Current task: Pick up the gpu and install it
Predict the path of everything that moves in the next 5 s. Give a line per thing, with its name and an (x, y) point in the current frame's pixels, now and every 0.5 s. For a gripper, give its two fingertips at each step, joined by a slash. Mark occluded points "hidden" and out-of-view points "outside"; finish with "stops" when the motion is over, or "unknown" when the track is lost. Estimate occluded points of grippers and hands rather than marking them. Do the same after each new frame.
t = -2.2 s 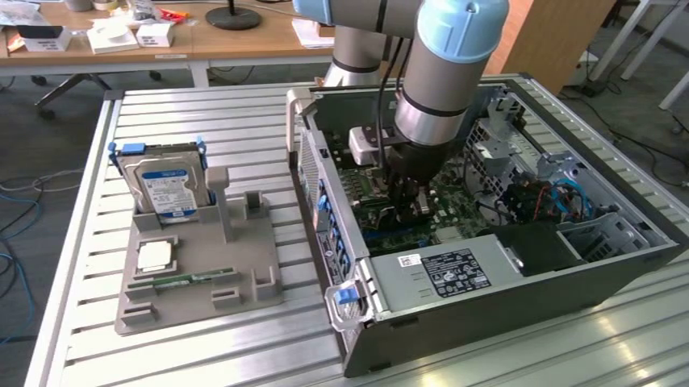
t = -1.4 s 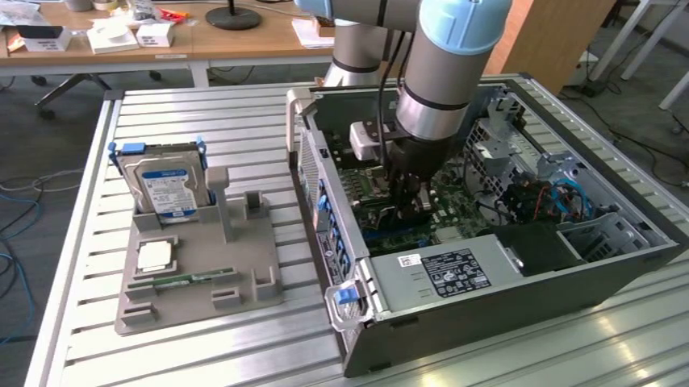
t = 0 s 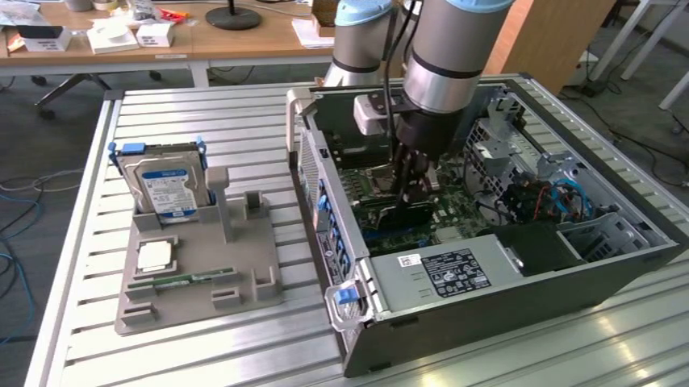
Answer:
gripper: (397, 194)/(403, 207) (399, 188)/(405, 200) (401, 182)/(407, 195) (402, 178)/(408, 191) (402, 178)/(408, 191) (402, 178)/(408, 191) (402, 178)/(408, 191) (403, 180)/(408, 189) (405, 184)/(406, 184) stops

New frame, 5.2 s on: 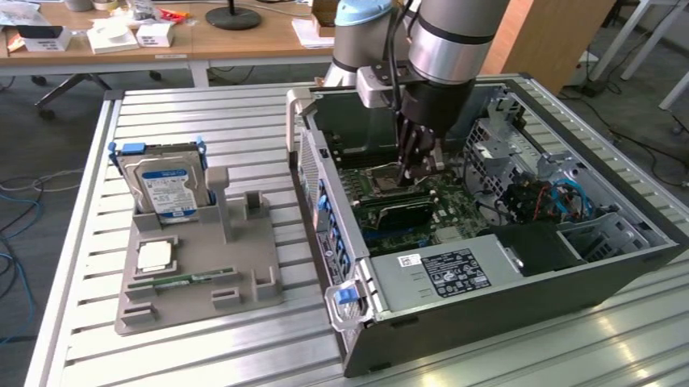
gripper: (404, 184)/(404, 184) (401, 186)/(401, 186) (399, 189)/(399, 189) (398, 192)/(398, 192) (397, 194)/(397, 194) (397, 196)/(397, 196) (397, 197)/(397, 197) (395, 198)/(395, 198) stops

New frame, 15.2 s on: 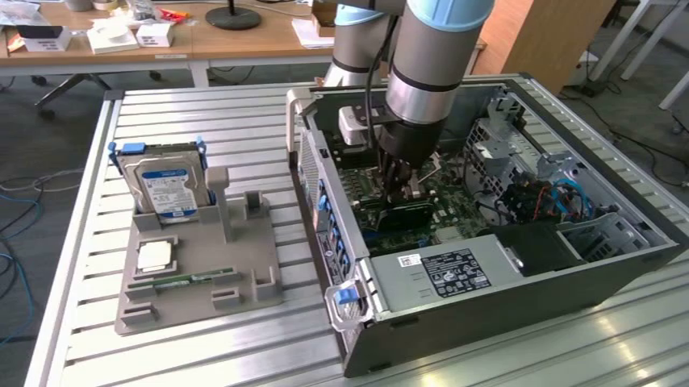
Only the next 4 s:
gripper: (388, 206)/(388, 206) (389, 202)/(389, 202) (390, 197)/(390, 197) (392, 191)/(392, 191) (393, 186)/(393, 186) (394, 183)/(394, 183) (395, 182)/(395, 183) (398, 182)/(398, 182) (403, 181)/(403, 181)

